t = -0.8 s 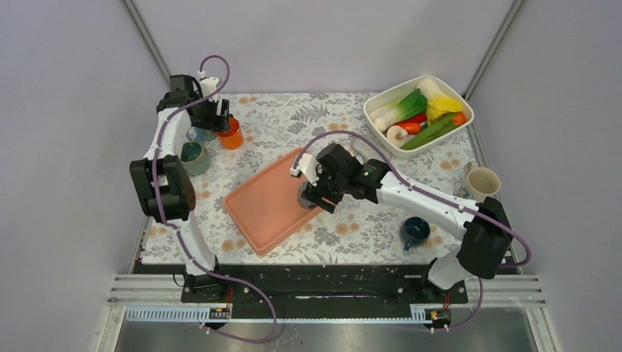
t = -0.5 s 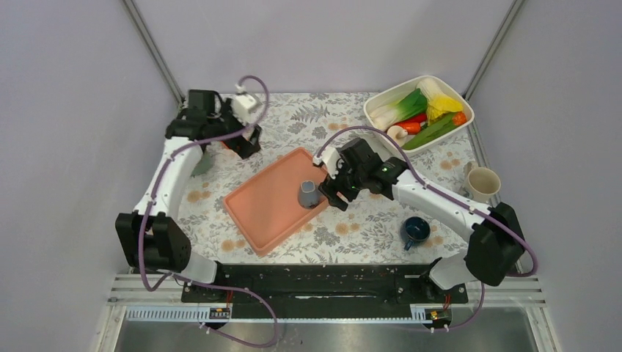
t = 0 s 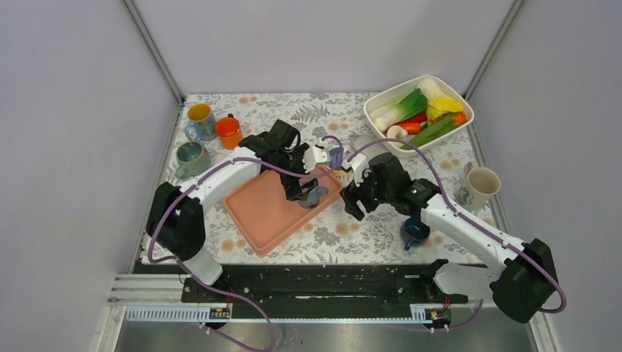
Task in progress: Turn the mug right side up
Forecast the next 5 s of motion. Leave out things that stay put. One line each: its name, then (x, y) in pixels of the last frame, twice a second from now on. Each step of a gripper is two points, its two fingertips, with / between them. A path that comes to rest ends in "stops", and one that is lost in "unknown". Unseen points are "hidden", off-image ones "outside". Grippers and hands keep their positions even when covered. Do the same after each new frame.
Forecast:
small grey-blue mug: (312, 196) (312, 196) (310, 194) (300, 178) (312, 166) (321, 163) (352, 153) hidden (447, 217) (447, 217) hidden
robot's left gripper: (301, 175)/(307, 198) (308, 183)/(312, 204) (307, 186)/(311, 201) (292, 169)/(301, 179) (304, 158)/(313, 163) (313, 159)/(318, 165) (300, 151)/(312, 164) (268, 151)/(286, 169) (252, 164)/(271, 180) (246, 167)/(267, 181) (229, 166)/(256, 172)
robot's right gripper: (346, 210)/(360, 192) (351, 212)/(367, 195) (349, 211)/(365, 195) (331, 193)/(349, 185) (321, 173)/(331, 177) (319, 161)/(319, 161) (344, 155)/(344, 155) (428, 183)/(429, 183) (439, 211)/(439, 211) (423, 199)/(449, 212) (393, 177)/(422, 176)

